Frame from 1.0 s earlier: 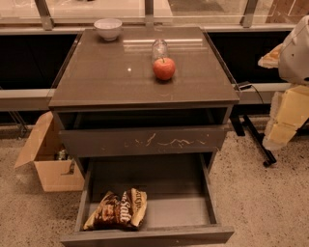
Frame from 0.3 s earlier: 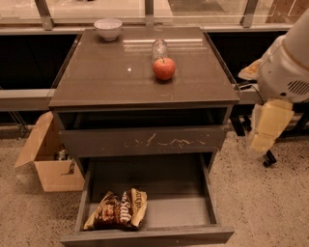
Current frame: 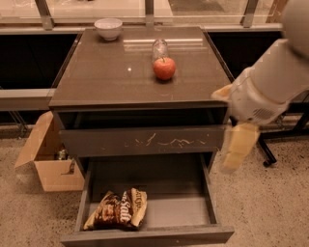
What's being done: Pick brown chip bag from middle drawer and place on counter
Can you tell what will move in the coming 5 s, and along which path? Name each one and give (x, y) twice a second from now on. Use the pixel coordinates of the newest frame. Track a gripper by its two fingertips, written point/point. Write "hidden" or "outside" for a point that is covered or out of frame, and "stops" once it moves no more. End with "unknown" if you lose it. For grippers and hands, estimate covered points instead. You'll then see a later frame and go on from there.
brown chip bag: (117, 210) (117, 210) (117, 210) (117, 210) (117, 210) (117, 210) (117, 210) (115, 212) (114, 211) (111, 209) (114, 202)
robot gripper: (212, 96)/(226, 171) (180, 126)/(190, 195) (156, 146)/(163, 209) (145, 157)/(150, 215) (133, 167)/(137, 221) (124, 177)/(125, 224) (117, 187)/(117, 224) (110, 196)/(110, 219) (105, 200)/(107, 206) (104, 199)/(105, 205) (108, 193)/(111, 199)

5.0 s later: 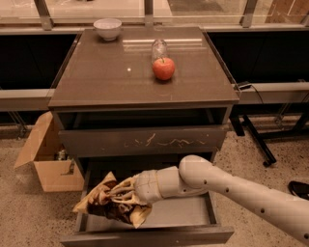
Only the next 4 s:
brown chip bag: (114, 202) (114, 182) (115, 161) (113, 141) (107, 119) (101, 97) (97, 69) (98, 48) (107, 52)
robot gripper: (108, 193)/(111, 199) (108, 172)/(111, 178) (107, 151)/(111, 156) (105, 130)/(109, 134) (99, 106)/(102, 111) (92, 83)/(96, 87) (89, 52)/(92, 57) (90, 25)/(94, 33) (99, 14)/(104, 30)

